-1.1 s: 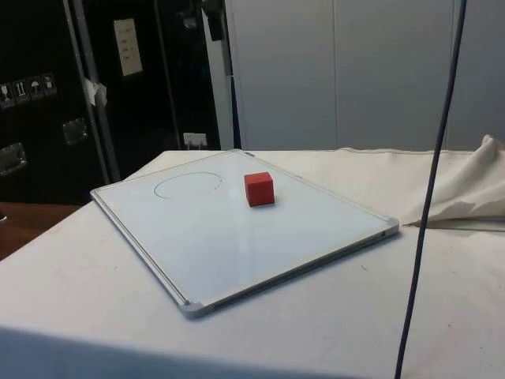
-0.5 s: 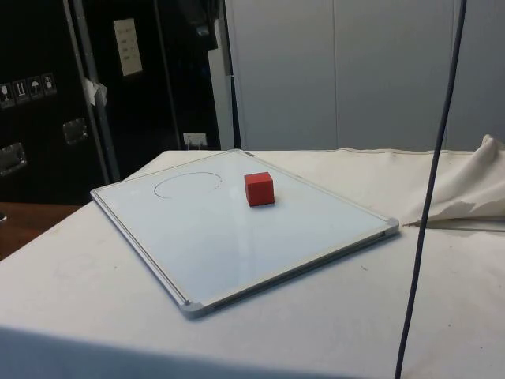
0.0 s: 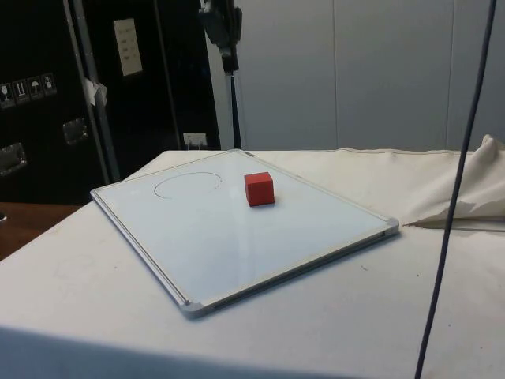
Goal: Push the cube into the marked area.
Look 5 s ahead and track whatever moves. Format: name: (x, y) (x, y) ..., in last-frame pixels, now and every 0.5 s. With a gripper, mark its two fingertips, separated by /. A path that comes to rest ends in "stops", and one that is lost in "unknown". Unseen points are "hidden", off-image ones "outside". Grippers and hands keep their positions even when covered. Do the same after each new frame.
red cube: (259, 189) (259, 189) (259, 189) (259, 189) (259, 189) (259, 189) (257, 188) (252, 185) (240, 182) (220, 179) (209, 179)
black gripper: (230, 71)/(232, 69) (257, 96)/(259, 94) (277, 124)/(279, 122) (280, 151)/(281, 149) (282, 176)/(283, 174) (279, 197)/(280, 195) (270, 199)/(272, 197) (265, 194)/(267, 192) (255, 190)/(257, 187) (236, 189)/(238, 186) (226, 184)/(228, 182)

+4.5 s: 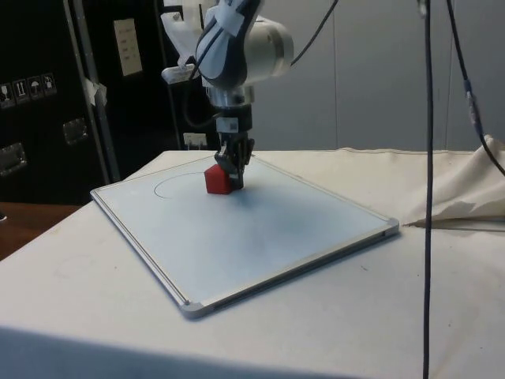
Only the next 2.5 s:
red cube: (220, 179) (209, 179) (199, 179) (190, 178) stops
black gripper: (236, 189)/(238, 186) (226, 184)/(228, 182) (215, 180)/(217, 178) (207, 172)/(209, 171) (208, 148)/(210, 147) (205, 122)/(208, 121)

